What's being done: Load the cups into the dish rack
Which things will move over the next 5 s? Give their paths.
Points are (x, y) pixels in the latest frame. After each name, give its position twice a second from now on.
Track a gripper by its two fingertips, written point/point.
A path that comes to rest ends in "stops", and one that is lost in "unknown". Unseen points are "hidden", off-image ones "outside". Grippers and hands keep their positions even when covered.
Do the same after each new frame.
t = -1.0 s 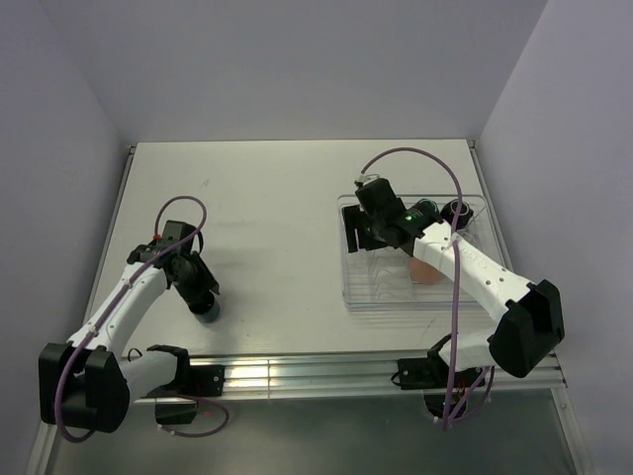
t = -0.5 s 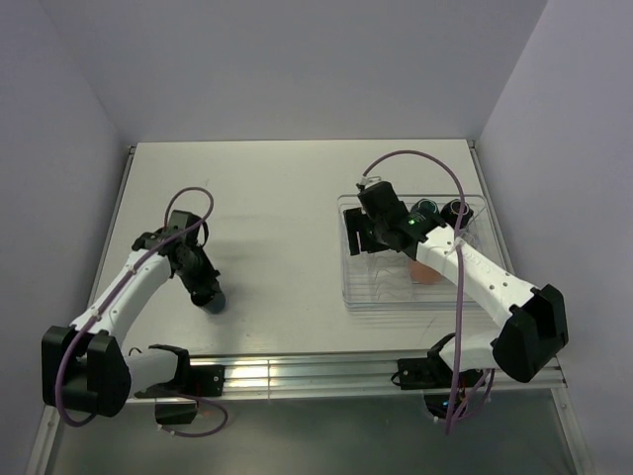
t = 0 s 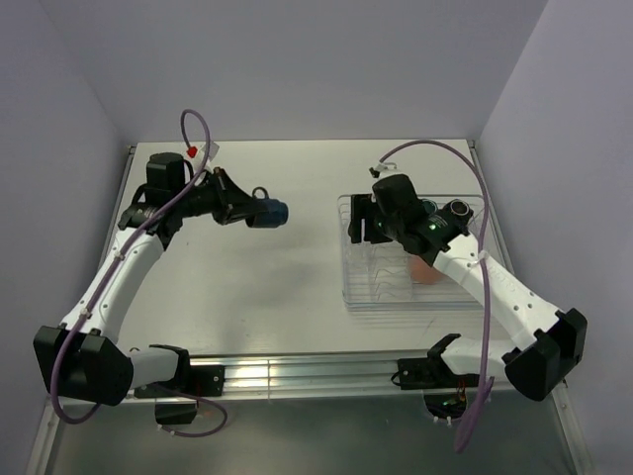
dark blue mug: (267, 213) (283, 209) (291, 212) (294, 215) (297, 217) (299, 218) (320, 217) (345, 217) (380, 254) (372, 271) (368, 277)
robot's left gripper: (265, 208)/(265, 208) (274, 203)/(274, 203) (281, 211)/(281, 211) (285, 215)/(285, 214) (288, 216)/(288, 216) (289, 216)/(289, 216) (294, 216)/(291, 212) (274, 205)/(276, 199) (257, 211)/(266, 204) (254, 216)/(264, 211) (255, 218)/(264, 212)
robot's right gripper: (349, 231)/(375, 228) (320, 210)/(340, 204) (308, 211)/(324, 199) (301, 213)/(314, 202) (296, 220)/(308, 208) (297, 219)/(308, 209) (302, 222)/(316, 214) (335, 216)/(355, 212) (377, 250)/(405, 249) (364, 268)/(391, 264) (359, 274)/(385, 269)

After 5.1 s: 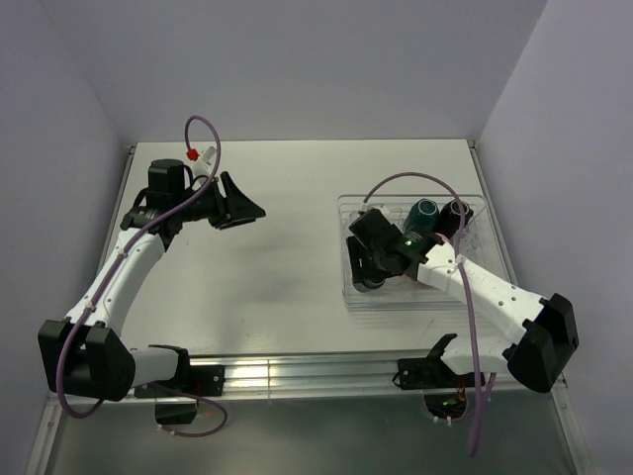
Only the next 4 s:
robot's left gripper: (255, 218)/(264, 212) (255, 221)/(265, 215) (256, 222)/(265, 216) (256, 224)/(266, 218) (256, 224)/(266, 218) (256, 225)/(266, 219) (255, 225)/(265, 219) (250, 226)/(261, 220) (235, 218)/(252, 213)
robot's right gripper: (358, 276)/(384, 271) (353, 280)/(379, 274) (352, 282)/(377, 276) (352, 280)/(377, 274) (351, 281)/(378, 274) (350, 281)/(378, 274) (351, 272)/(380, 265) (363, 249)/(400, 246) (382, 227)/(420, 228)

